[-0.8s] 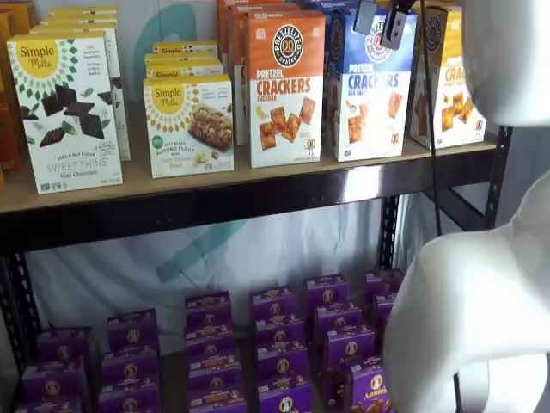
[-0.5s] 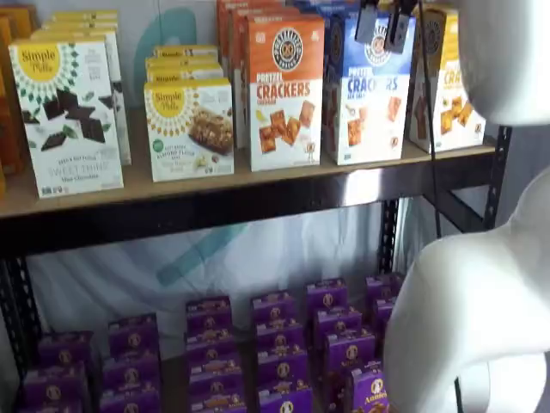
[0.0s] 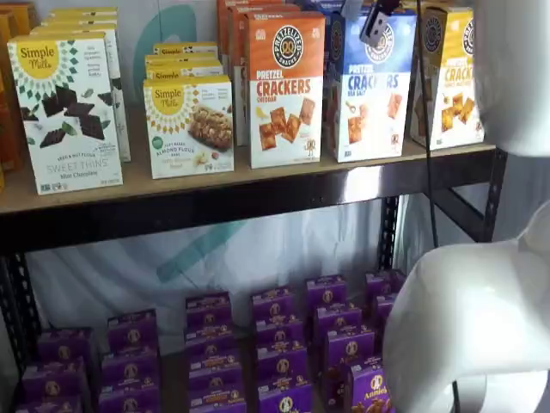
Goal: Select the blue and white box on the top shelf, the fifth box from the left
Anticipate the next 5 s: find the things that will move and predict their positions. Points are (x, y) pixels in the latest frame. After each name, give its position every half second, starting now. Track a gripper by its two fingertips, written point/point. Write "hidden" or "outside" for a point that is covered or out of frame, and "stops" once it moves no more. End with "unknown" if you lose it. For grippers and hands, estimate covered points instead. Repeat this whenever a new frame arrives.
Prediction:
black two-finger gripper: (349, 19)/(369, 43) (352, 17)/(359, 30) (354, 18)/(361, 31) (356, 19)/(363, 32) (358, 23)/(366, 38) (359, 28)/(369, 44) (361, 33)/(370, 48) (363, 38)/(371, 51) stops

